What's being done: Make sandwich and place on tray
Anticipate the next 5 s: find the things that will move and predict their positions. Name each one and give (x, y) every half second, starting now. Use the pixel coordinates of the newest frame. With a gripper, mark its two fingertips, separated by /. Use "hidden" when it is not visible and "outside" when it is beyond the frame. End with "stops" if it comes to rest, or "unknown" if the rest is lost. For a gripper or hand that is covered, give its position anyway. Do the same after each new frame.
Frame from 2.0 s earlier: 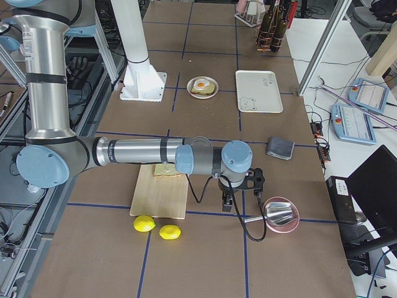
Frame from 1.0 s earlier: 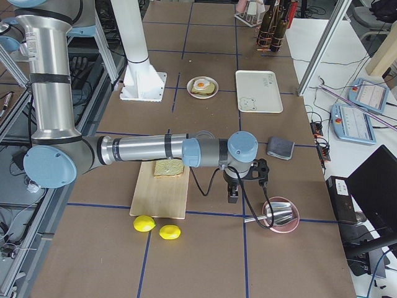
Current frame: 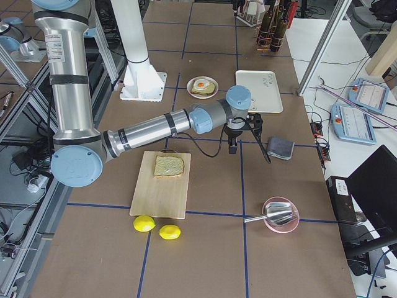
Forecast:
bread slice: (169, 166) (169, 166) (169, 166) (169, 166) (169, 166) (169, 166) (169, 166) (171, 162) (178, 150) (192, 126) (198, 105)
robot's left gripper: (240, 12)/(235, 15) (235, 24)/(232, 27) (230, 34)/(229, 37) (229, 37)/(228, 39) stops
robot's right gripper: (230, 134)/(231, 152) (209, 142)/(207, 160) (186, 151)/(182, 168) (173, 162)/(170, 178) (168, 167)/(166, 180) (166, 170)/(164, 181) (166, 171)/(164, 181) (167, 172)/(166, 175) (174, 156)/(173, 159) (193, 127)/(192, 128) (206, 91)/(206, 92)

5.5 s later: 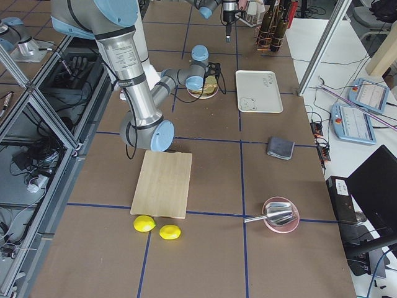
bread slice: (204, 83) (204, 83) (203, 84) (203, 84) (203, 84) (203, 84) (203, 84) (205, 83) (222, 81) (241, 78) (255, 77)
white plate with egg on toast: (202, 88) (202, 88) (202, 88) (202, 88) (202, 88) (202, 88) (202, 88) (203, 87) (220, 85) (239, 82) (252, 82)
robot's left gripper: (227, 39)/(227, 42) (227, 39)/(227, 42) (225, 43)/(224, 46) (217, 55)/(217, 59) (203, 70)/(202, 74) (199, 77)/(199, 79) (199, 78)/(199, 79) (201, 77)/(201, 78) (207, 72)/(207, 72) (224, 72)/(225, 72) (242, 76)/(242, 76)
robot's right gripper: (203, 84)/(203, 85) (201, 86)/(201, 87) (206, 77)/(205, 87) (221, 77)/(219, 91) (227, 90)/(228, 103) (228, 95)/(230, 108) (228, 95)/(230, 108) (228, 96)/(230, 109) (228, 100)/(230, 113) (230, 120)/(234, 134) (234, 141)/(240, 157)

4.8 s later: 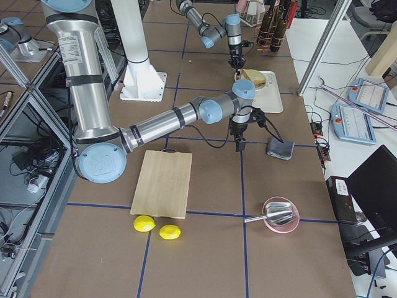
bread slice: (253, 76) (257, 79) (262, 82) stops
white plate with egg on toast: (251, 81) (255, 84) (260, 87) stops
robot's left gripper: (236, 74)/(237, 74) (247, 78)/(247, 78) (246, 78)/(248, 78) (236, 69)/(246, 69) (232, 52)/(236, 56) (237, 27)/(236, 34) (240, 4)/(236, 11) outside/(234, 1) outside/(231, 2) outside outside
robot's right gripper: (232, 134)/(237, 150) (236, 148)/(242, 165) (237, 151)/(243, 168) (238, 151)/(243, 168) (239, 157)/(244, 175) (239, 172)/(246, 192) (238, 185)/(243, 207) (236, 184)/(241, 206) (230, 180)/(234, 202) (230, 179)/(231, 201) (228, 180)/(228, 203)

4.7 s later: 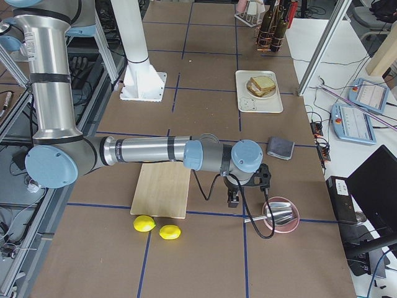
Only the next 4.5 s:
robot's right gripper: (230, 178)/(230, 201) (226, 182)/(226, 205) (223, 191)/(223, 214) (225, 192)/(223, 215) stops

